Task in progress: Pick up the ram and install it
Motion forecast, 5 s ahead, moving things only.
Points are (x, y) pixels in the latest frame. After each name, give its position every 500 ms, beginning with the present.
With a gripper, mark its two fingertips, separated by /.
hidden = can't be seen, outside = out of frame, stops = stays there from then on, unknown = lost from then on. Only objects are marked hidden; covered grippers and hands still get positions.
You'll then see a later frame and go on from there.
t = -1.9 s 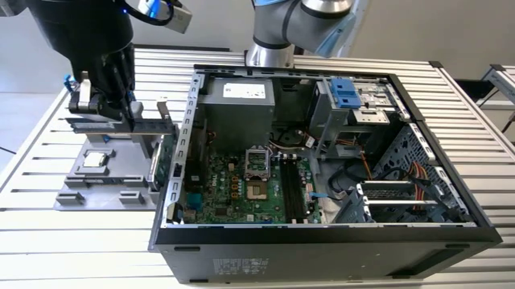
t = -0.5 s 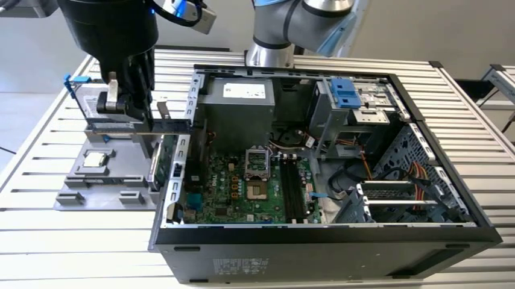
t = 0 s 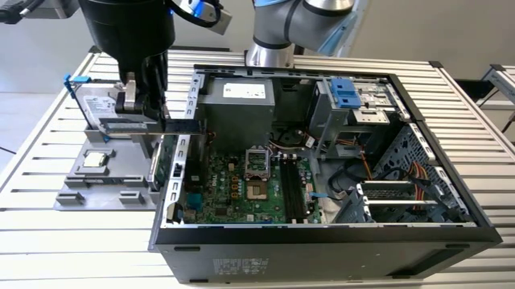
RAM stick: (151, 126) (158, 126) (166, 126) (174, 126) (181, 126) (189, 126) (196, 126) (203, 127) (211, 127) (218, 127) (224, 127)
gripper: (159, 128)/(159, 128) (166, 128)/(166, 128) (173, 128)/(173, 128) (180, 128)/(180, 128) (187, 129)/(187, 129) (195, 129)/(195, 129) (202, 129)/(202, 129) (209, 129)/(209, 129) (217, 129)/(217, 129) (223, 129)/(223, 129) (231, 129)/(231, 129)

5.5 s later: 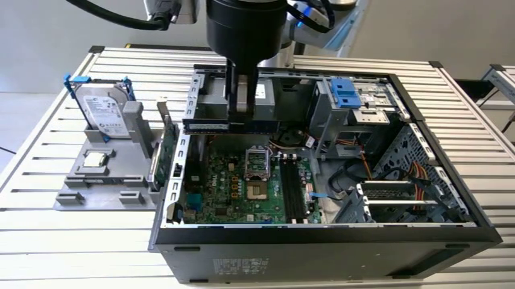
RAM stick: (231, 127) (238, 127) (244, 127) (251, 127) (256, 127) (263, 127) (269, 127) (274, 127) (279, 127) (283, 127) (287, 127)
gripper: (238, 129)/(238, 129) (244, 129)/(244, 129) (251, 129)/(251, 129) (257, 129)/(257, 129) (263, 129)/(263, 129) (268, 129)/(268, 129) (274, 130)/(274, 130) (279, 130)/(279, 130) (283, 130)/(283, 130) (288, 130)/(288, 130) (292, 130)/(292, 130)

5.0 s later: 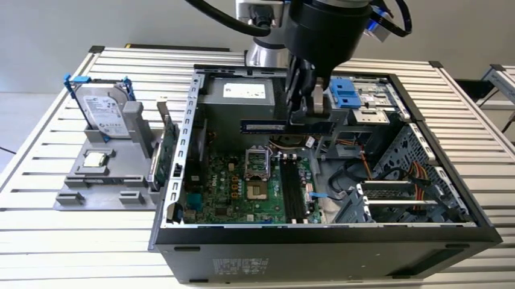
RAM stick: (287, 127) (291, 127) (293, 127) (295, 127) stops
gripper: (292, 130)/(292, 130) (296, 130)/(296, 130) (298, 130)/(298, 130) (299, 130)/(299, 130) stops

